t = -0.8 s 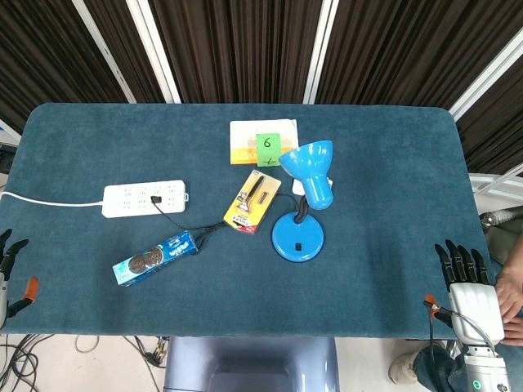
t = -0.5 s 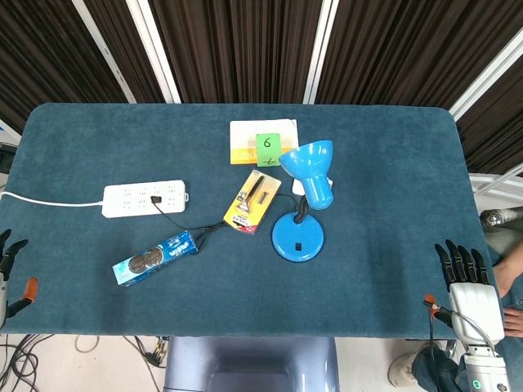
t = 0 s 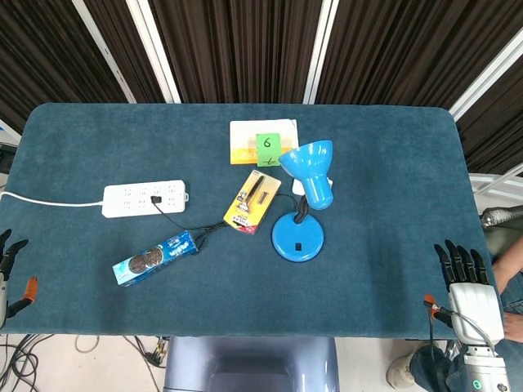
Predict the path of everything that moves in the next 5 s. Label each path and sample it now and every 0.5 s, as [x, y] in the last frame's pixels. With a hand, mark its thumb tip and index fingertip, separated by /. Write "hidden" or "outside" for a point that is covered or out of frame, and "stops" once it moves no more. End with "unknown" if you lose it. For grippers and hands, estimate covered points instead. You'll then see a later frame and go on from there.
right robot hand: [427, 295]/[436, 244] [418, 296]/[425, 244] [375, 282]/[372, 241] [334, 273]/[322, 239] [309, 276]/[294, 245] [308, 276]/[295, 245] [312, 275]/[298, 245] [313, 276]/[298, 246] [313, 278]/[299, 247] [312, 280]/[298, 247] [320, 275]/[307, 240]

